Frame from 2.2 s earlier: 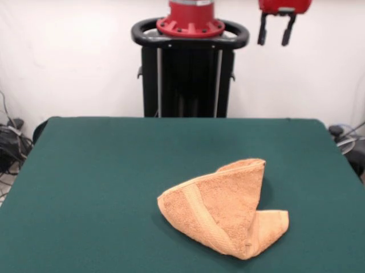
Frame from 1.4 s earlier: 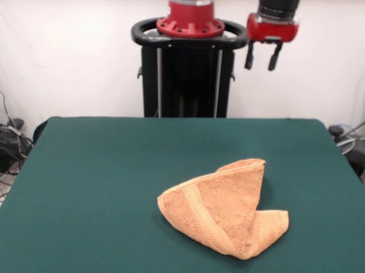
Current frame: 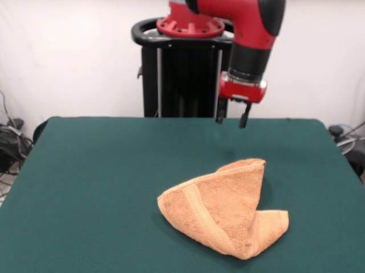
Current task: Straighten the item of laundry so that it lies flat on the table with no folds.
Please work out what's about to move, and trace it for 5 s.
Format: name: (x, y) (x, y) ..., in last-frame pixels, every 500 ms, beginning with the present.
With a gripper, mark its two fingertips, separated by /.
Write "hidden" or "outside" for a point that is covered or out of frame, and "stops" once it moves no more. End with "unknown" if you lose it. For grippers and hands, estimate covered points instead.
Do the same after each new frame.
gripper: (240, 125)/(224, 122) (244, 140)/(229, 136) (260, 143)/(244, 139) (271, 143)/(254, 140) (271, 144)/(254, 141) (270, 151)/(253, 147) (269, 159)/(252, 155) (270, 163)/(253, 158) (274, 163)/(257, 158) (294, 157)/(275, 152) (300, 157)/(280, 152)

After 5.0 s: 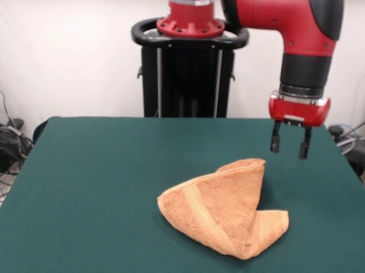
gripper: (300, 157)/(280, 152) (288, 169)/(268, 164) (273, 178)/(254, 173) (272, 176)/(253, 172) (269, 178)/(250, 173) (264, 173)/(246, 169) (263, 166)/(244, 162) (260, 167)/(242, 163) (255, 172)/(238, 168) (250, 181)/(233, 177) (248, 180)/(237, 178)

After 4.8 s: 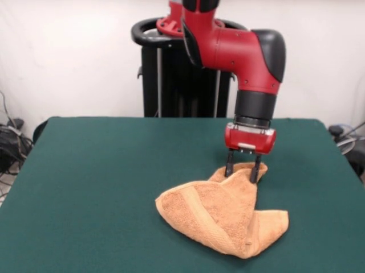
orange towel: (224, 210) (223, 209) (225, 202) (226, 188) (233, 175) (252, 154) (269, 136) (278, 126) (284, 116) (293, 105) (301, 90)
gripper: (250, 181)/(233, 177) (250, 177)/(250, 177) (256, 173)/(256, 173) (255, 138)/(255, 138) (258, 109)/(258, 109) (280, 90)/(280, 90) (294, 63)/(294, 63) (294, 56)/(294, 56) (299, 48)/(299, 48) (308, 31)/(308, 31) (321, 18)/(321, 18)

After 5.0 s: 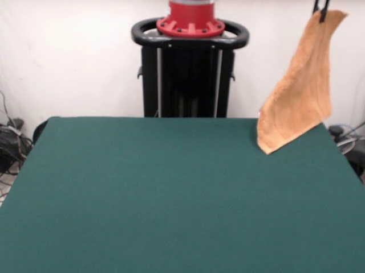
orange towel: (301, 90) (303, 78) (307, 69) (312, 60) (314, 57) (314, 56) (310, 53) (312, 56) (309, 65) (300, 75) (291, 82)
gripper: (321, 18)/(321, 18) (326, 10)/(326, 10) (331, 2)/(331, 2) outside outside outside outside outside (326, 10)/(326, 10) (309, 26)/(309, 26) (298, 34)/(298, 34)

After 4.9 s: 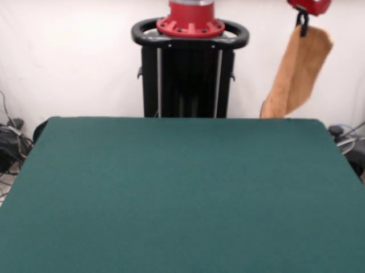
orange towel: (294, 80) (279, 89) (264, 97) (263, 108) (278, 124) (299, 141) (297, 175) stops
gripper: (301, 33)/(301, 33) (288, 44)/(288, 44) (273, 68)/(273, 68) (271, 98)/(271, 98) (301, 111)/(301, 111) (335, 127)/(335, 127) (342, 135)/(327, 132) (345, 134)/(323, 130) (336, 111)/(314, 107) (310, 90)/(291, 87) (306, 85)/(288, 83)

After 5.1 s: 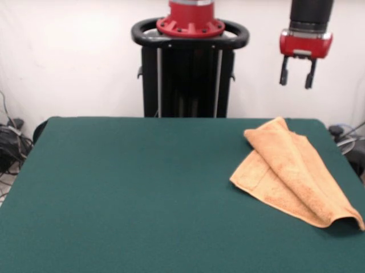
gripper: (305, 86)/(287, 84) (278, 99)/(262, 95) (254, 102)/(239, 97) (249, 109)/(235, 104) (238, 127)/(223, 121) (237, 141)/(223, 135) (246, 146)/(231, 140) (247, 157)/(233, 151) (248, 169)/(233, 163) stops

